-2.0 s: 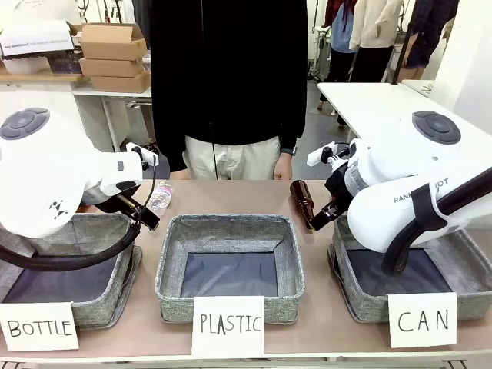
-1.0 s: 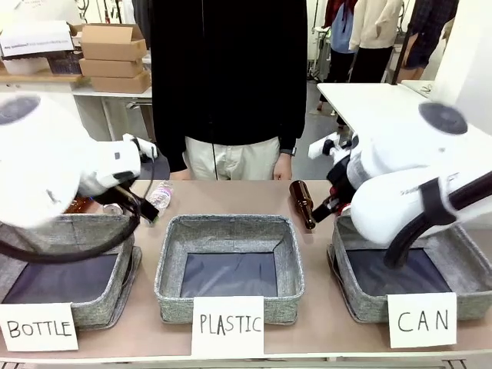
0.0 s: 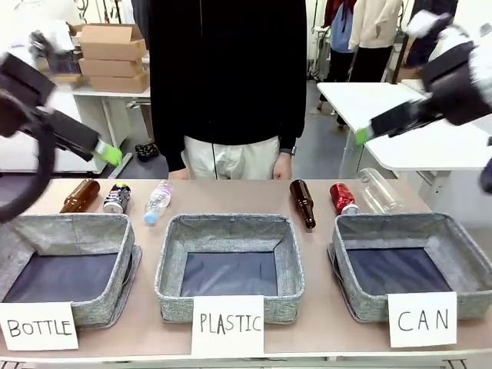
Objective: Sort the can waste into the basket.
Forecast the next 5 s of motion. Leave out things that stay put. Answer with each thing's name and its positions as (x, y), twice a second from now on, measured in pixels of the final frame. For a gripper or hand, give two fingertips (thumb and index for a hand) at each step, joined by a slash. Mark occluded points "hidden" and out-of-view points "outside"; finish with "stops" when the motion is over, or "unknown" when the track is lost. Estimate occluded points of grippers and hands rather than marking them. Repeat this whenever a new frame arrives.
small plastic water bottle with blue cap: (158, 202) (158, 202) (179, 165) (215, 52) (221, 175) (221, 254) (222, 265) stops
hand on the left: (188, 184)/(180, 191) (182, 186)/(158, 193) (191, 161)/(169, 168) (219, 58)/(206, 52) (232, 163)/(211, 169) (223, 197)/(205, 209) (203, 148)/(199, 157) (182, 163)/(178, 171) (171, 182)/(164, 189) (176, 183)/(169, 190) (188, 179)/(182, 184)
robot's left gripper: (119, 162)/(95, 155) (23, 115)/(44, 148) (13, 102)/(41, 144) (14, 108)/(39, 147) stops
robot's right gripper: (388, 134)/(357, 140) (411, 134)/(413, 98) (410, 140)/(415, 97) (415, 142)/(419, 101) (406, 138)/(377, 130) (416, 135)/(384, 135) (390, 155)/(359, 154) (371, 174)/(343, 174) (358, 187)/(331, 187) (355, 199)/(327, 200) (348, 206)/(329, 207)

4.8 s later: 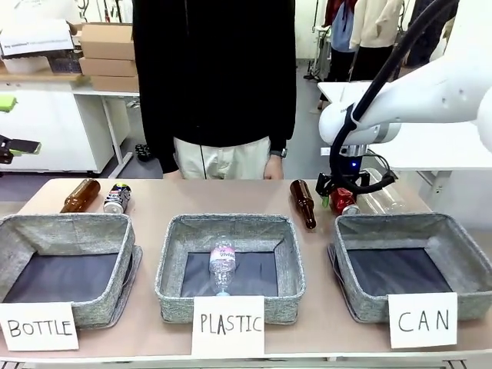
brown glass bottle: (79, 198) (79, 198) (78, 195) (94, 152) (181, 54) (167, 81) (99, 182) (84, 248) (78, 274) stops
red soda can: (344, 199) (343, 199) (344, 196) (359, 178) (408, 188) (435, 226) (424, 235) (404, 264) (396, 275) stops
hand on the left: (182, 182)/(175, 189) (172, 178)/(163, 182) (86, 186)/(61, 190) (115, 155)/(88, 157) (198, 58)/(179, 63) (183, 79)/(159, 79) (116, 171)/(84, 180) (100, 230)/(65, 245) (131, 176)/(116, 185) (170, 168)/(164, 173) (168, 186)/(161, 192)
robot's right gripper: (350, 206)/(327, 207) (341, 207)/(336, 208) (345, 208)/(332, 208) (358, 178)/(345, 179) (424, 199)/(414, 204) (429, 233)/(420, 237) (430, 227)/(419, 231) (435, 221)/(417, 228) (422, 203)/(407, 201) (430, 165)/(431, 139) (425, 174)/(421, 153)

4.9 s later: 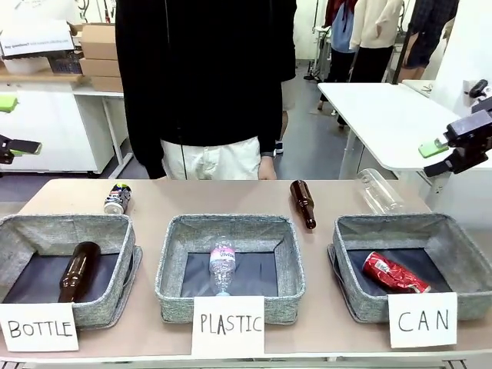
small plastic water bottle with blue cap: (222, 267) (222, 267) (222, 267) (222, 267) (222, 267) (222, 267) (222, 267) (222, 267) (216, 267) (212, 267) (212, 267)
black patterned drink can: (117, 200) (117, 200) (117, 200) (117, 200) (117, 200) (117, 200) (117, 200) (115, 200) (114, 200) (104, 181) (56, 189)
large clear plastic bottle: (381, 194) (381, 194) (381, 194) (381, 194) (366, 165) (236, 29) (249, 92) (238, 203) (237, 259) (241, 264) (241, 264)
hand on the left: (168, 187)/(161, 193) (167, 183)/(161, 190) (177, 183)/(170, 191) (187, 184)/(180, 191) (187, 184)/(180, 191) (187, 184)/(180, 191) (183, 183)/(176, 191) (180, 180)/(173, 188) (178, 181)/(172, 188) (175, 182)/(169, 190) (172, 185)/(166, 191)
hand on the right: (259, 179)/(264, 184) (262, 177)/(268, 181) (314, 170)/(325, 172) (365, 164)/(383, 163) (346, 166)/(379, 160) (253, 22)/(223, 34) (273, 90)/(231, 97) (245, 193)/(247, 210) (248, 193)/(266, 212) (265, 171)/(273, 180) (264, 177)/(269, 182)
robot's left gripper: (15, 107)/(39, 146) (15, 107)/(39, 146) (55, 143)/(59, 169) (112, 186)/(90, 186) (112, 183)/(89, 185) (128, 190)/(100, 191) (132, 202)/(105, 204) (127, 204)/(109, 205) (125, 204)/(112, 205) (120, 188)/(107, 189) (76, 178)/(67, 178)

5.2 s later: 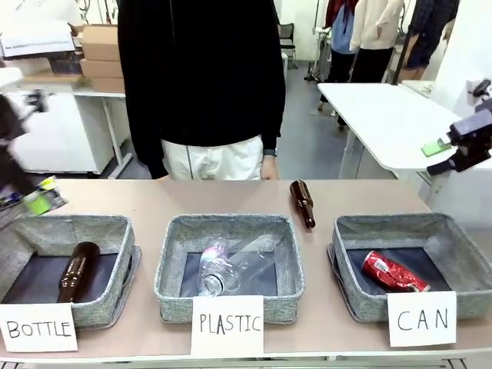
brown glass bottle: (303, 203) (303, 203) (303, 203) (303, 203) (270, 140) (219, 43) (218, 42) (213, 44) (204, 45) (200, 45) hidden
red soda can: (396, 275) (396, 275) (396, 275) (396, 275) (396, 275) (396, 275) (396, 275) (399, 273) (406, 264) (411, 258) (411, 258)
black patterned drink can: (29, 203) (37, 218) (129, 192) (287, 182) (345, 204) (369, 216) (398, 236) (393, 252) (387, 277) stops
hand on the left: (171, 186)/(165, 192) (174, 184)/(168, 191) (190, 180)/(184, 186) (208, 175)/(201, 179) outside outside (209, 68)/(215, 89) (218, 54)/(216, 59) (218, 56)/(202, 50) (215, 55)/(198, 50) outside
hand on the right: (262, 178)/(268, 184) (262, 178)/(268, 183) (268, 176)/(276, 180) (283, 186)/(297, 189) (288, 204)/(309, 208) outside (210, 40)/(219, 41) (224, 81)/(231, 84) (243, 141)/(247, 151) outside (269, 178)/(275, 184)
robot's left gripper: (46, 206)/(42, 202) (41, 233)/(38, 225) (130, 183)/(122, 178) (335, 193)/(321, 183) (360, 207)/(345, 198) (391, 229)/(379, 217) (417, 242)/(405, 230) (420, 250)/(401, 229) (420, 251)/(394, 223) (402, 230)/(376, 205) (275, 141)/(243, 142)
robot's right gripper: (428, 173)/(423, 152) (428, 173)/(423, 152) (471, 186)/(475, 159) outside outside stops

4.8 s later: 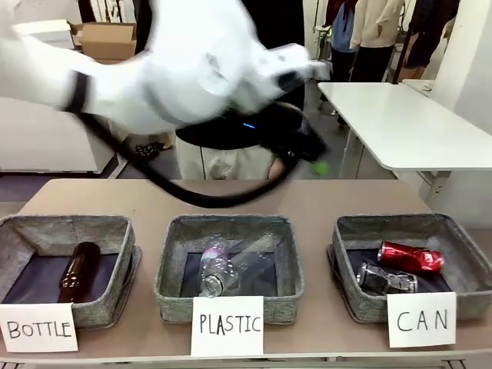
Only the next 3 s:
brown glass bottle: hidden (193, 45) (183, 51) (115, 143) (33, 262) (45, 275) (45, 275)
hand on the left: outside (209, 54)/(191, 47) (201, 62)/(180, 55) (135, 137)/(105, 138) (56, 246)/(15, 258) (55, 231)/(25, 244) (175, 175)/(168, 178)
hand on the right: (270, 178)/(275, 184) (268, 178)/(274, 184) (268, 178)/(274, 184) (268, 178)/(274, 184) (271, 176)/(276, 179) (267, 176)/(272, 180) (259, 178)/(265, 182)
robot's left gripper: (334, 179)/(304, 166) (166, 104)/(152, 128) (68, 126)/(74, 160) stops

